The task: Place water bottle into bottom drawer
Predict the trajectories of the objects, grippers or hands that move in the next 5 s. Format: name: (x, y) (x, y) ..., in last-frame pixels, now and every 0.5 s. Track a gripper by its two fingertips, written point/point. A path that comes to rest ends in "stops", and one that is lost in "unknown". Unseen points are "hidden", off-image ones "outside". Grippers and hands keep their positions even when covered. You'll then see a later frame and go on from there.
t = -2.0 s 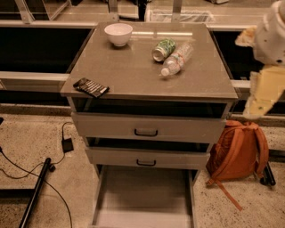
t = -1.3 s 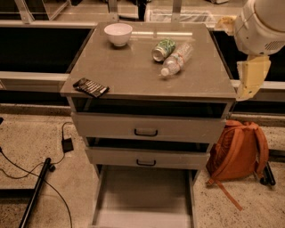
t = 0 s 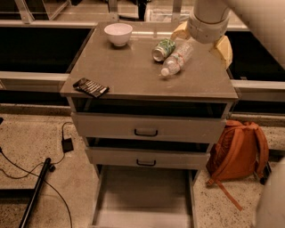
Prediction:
clear plastic water bottle: (178, 59) (178, 59) (178, 59) (181, 60) (182, 59) (185, 57) (209, 63) (227, 71) (219, 80) (209, 98) (197, 118)
robot gripper with yellow fingers: (171, 39)/(226, 69) (166, 46)/(214, 66) (164, 55)/(199, 68) (168, 62)/(191, 71) (168, 62)/(189, 73) (169, 58)/(188, 73) (190, 57)/(207, 80) (206, 61)/(221, 87) (200, 69)/(212, 94) (195, 82)/(201, 109) (191, 97)/(189, 126)

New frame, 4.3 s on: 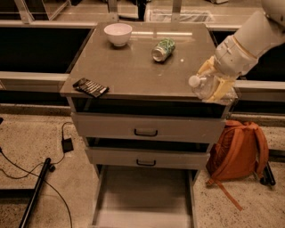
clear plastic water bottle: (214, 90) (201, 112) (193, 121) (187, 127) (182, 138) (176, 155) (176, 154) (173, 162) (169, 176) (167, 177) (163, 177)
robot gripper with yellow fingers: (197, 76)/(205, 101) (192, 92)/(193, 121) (189, 99)/(185, 127) (187, 106)/(178, 131) (183, 118)/(173, 141) (177, 138)/(167, 159) (176, 138)/(167, 158) (174, 146)/(164, 164) (168, 163)/(160, 178) (166, 164)/(158, 178) (162, 166)/(155, 178)

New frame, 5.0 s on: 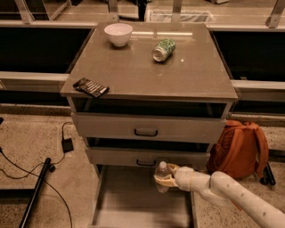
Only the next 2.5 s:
clear plastic water bottle: (163, 177) (158, 183) (154, 191) (154, 195) stops
robot gripper with yellow fingers: (162, 166)/(155, 178) (157, 173)/(149, 184) (151, 183)/(146, 195) (152, 186)/(147, 199) (152, 186)/(148, 200) (156, 180)/(150, 210)

